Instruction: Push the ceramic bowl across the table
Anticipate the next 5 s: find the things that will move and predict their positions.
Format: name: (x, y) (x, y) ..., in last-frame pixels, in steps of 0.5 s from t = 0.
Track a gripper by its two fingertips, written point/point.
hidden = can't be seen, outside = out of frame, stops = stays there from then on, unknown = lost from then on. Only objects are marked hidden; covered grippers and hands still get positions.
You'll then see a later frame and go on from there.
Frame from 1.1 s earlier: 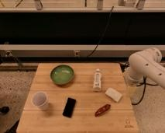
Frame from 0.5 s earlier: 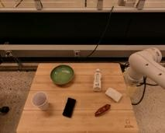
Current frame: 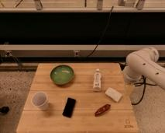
robot's right gripper: (126, 96)/(121, 77) (117, 91)/(112, 73) (112, 88)/(105, 71) (107, 86)/(100, 69) (102, 84)/(95, 68) (100, 82)/(92, 67) (97, 81)/(89, 66) (95, 80)/(87, 66) (92, 80)/(83, 66) (89, 80)/(80, 66) (86, 80)/(78, 67)

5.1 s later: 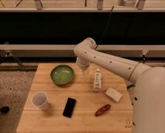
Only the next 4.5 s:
green ceramic bowl: (62, 75) (62, 75) (62, 75) (62, 75) (62, 75) (62, 75) (59, 73) (56, 72) (54, 71) (53, 70)
robot's right gripper: (86, 80)/(77, 67) (84, 80)/(76, 67) (84, 80)/(75, 68) (82, 79)/(76, 70) (78, 76)/(77, 74) (74, 77)/(74, 76) (69, 79)/(68, 79) (67, 79)/(66, 79) (64, 79)/(63, 78) (61, 79)/(60, 78)

